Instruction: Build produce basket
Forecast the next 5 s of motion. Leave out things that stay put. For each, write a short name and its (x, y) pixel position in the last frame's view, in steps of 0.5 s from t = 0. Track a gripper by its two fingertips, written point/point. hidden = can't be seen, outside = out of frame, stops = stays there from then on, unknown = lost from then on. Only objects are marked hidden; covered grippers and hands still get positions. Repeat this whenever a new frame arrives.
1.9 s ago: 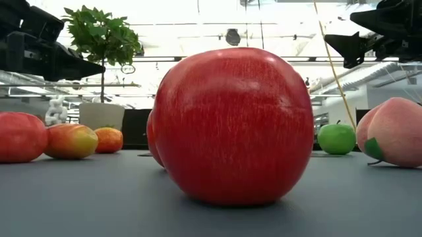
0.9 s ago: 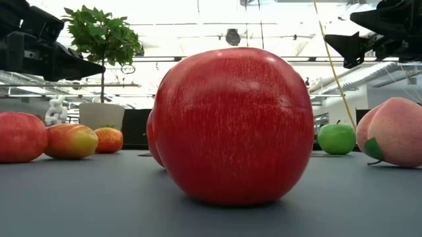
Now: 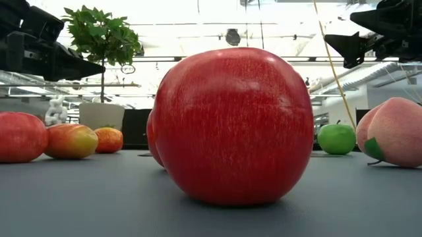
small orange-red fruit: (107, 140) (107, 140) (107, 140) (107, 140) (107, 140) (107, 140) (107, 140) (106, 140) (104, 140) (115, 129) (150, 78)
robot's left gripper: (105, 70)/(104, 69) (105, 70)/(104, 69) (105, 70)/(104, 69) (107, 63)/(106, 62) (108, 47)/(107, 46) (111, 79)/(112, 76) (99, 97)/(111, 91) (101, 123)/(119, 122) (101, 140)/(120, 139) (109, 136)/(124, 133) (153, 78)/(164, 72)
robot's right gripper: (349, 21)/(327, 41) (349, 21)/(327, 41) (349, 21)/(327, 41) (349, 18)/(327, 38) outside/(333, 12) outside/(331, 16) (332, 14)/(326, 34) (322, 52)/(333, 63) (319, 62)/(333, 72) (332, 71)/(352, 77) (325, 74)/(343, 80)

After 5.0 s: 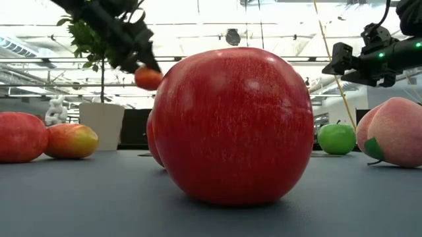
small orange-red fruit: (150, 78) (188, 65) hidden hidden hidden hidden hidden hidden hidden hidden hidden
robot's left gripper: (153, 78)/(164, 72) (197, 65)/(205, 64) (212, 101)/(220, 101) (205, 125)/(212, 125) (205, 131)/(214, 131) (202, 131)/(215, 130) (201, 99)/(212, 98) (202, 98)/(214, 95) (188, 83)/(195, 84) (199, 41)/(202, 18) (240, 81)/(245, 58)
robot's right gripper: (325, 74)/(343, 80) (323, 77)/(342, 82) (322, 79)/(340, 84) (322, 80)/(340, 85) (322, 80)/(340, 85) (322, 80)/(340, 85) (319, 78)/(335, 85) (312, 72)/(325, 81) (309, 48)/(308, 74) (318, 4)/(311, 32) (309, 30)/(311, 52)

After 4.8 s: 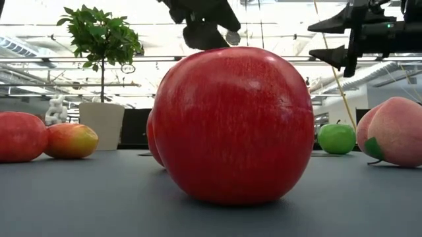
round red fruit: (184, 133) (184, 133) (182, 133) (176, 133) (176, 133) (176, 133) (164, 133) stops
robot's left gripper: (235, 58)/(239, 31) (255, 94)/(261, 71) (260, 110)/(271, 92) (256, 131)/(266, 118) (256, 133)/(265, 121) (259, 127)/(267, 115) (252, 36)/(258, 13) (228, 57)/(239, 48) (221, 102)/(232, 95) (217, 118)/(227, 114) (217, 121)/(228, 119)
robot's right gripper: (309, 30)/(310, 52) (309, 25)/(309, 49) (308, 28)/(308, 52) (306, 34)/(306, 58) (306, 33)/(306, 58) (306, 33)/(306, 58) (306, 36)/(306, 60) (305, 40)/(307, 62) (304, 45)/(308, 66) (303, 49)/(308, 70) (303, 51)/(307, 72)

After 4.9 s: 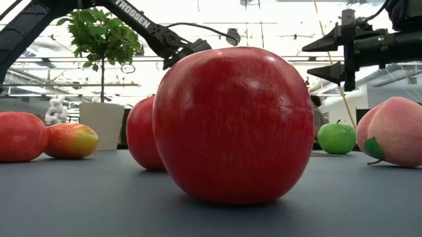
red-yellow mango: (69, 141) (69, 141) (69, 141) (69, 141) (69, 141) (68, 141) (74, 139) (124, 93) (169, 50) hidden hidden
red tomato: (15, 137) (15, 137) (15, 137) (15, 137) (15, 137) (9, 137) (5, 137) stops
robot's left gripper: (216, 120)/(227, 117) (219, 113)/(230, 110) (218, 64)/(224, 55) (164, 37)/(150, 8) (108, 91)/(87, 89) (84, 137)/(49, 143) (83, 148)/(60, 154) (127, 100)/(112, 103) (200, 46)/(204, 44) (206, 110)/(214, 113) (200, 124)/(208, 128)
robot's right gripper: (303, 52)/(308, 72) (303, 50)/(306, 71) (303, 48)/(305, 70) (306, 27)/(304, 53) (311, 12)/(306, 38) (310, 17)/(308, 40) (310, 17)/(307, 41) (310, 17)/(308, 41) (310, 17)/(308, 40) (310, 17)/(308, 40) (309, 19)/(307, 44)

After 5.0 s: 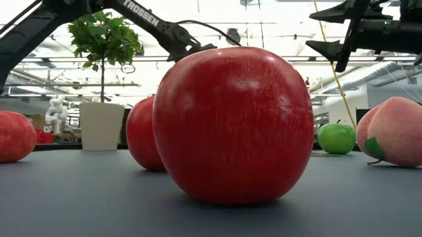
green apple: hidden hidden hidden hidden hidden hidden hidden hidden hidden (67, 57) (125, 39)
robot's left gripper: (200, 124)/(208, 128) (207, 111)/(215, 116) (229, 36)/(237, 34) outside outside outside outside outside (45, 120)/(23, 112) (53, 47)/(35, 18) (133, 58)/(133, 46)
robot's right gripper: (309, 19)/(307, 44) (309, 20)/(307, 44) (316, 5)/(312, 29) outside/(319, 15) outside outside outside/(304, 0) outside outside stops

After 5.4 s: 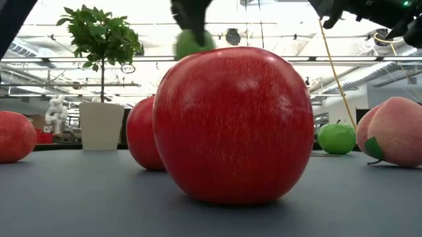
robot's left gripper: (198, 49)/(205, 48) (232, 69)/(246, 67) (219, 107)/(233, 106) (230, 110)/(243, 107) (227, 112)/(241, 108) (248, 81)/(262, 74) (312, 36)/(332, 16) (372, 88)/(411, 72) (379, 116)/(421, 113) (381, 135)/outside (372, 132)/(404, 129)

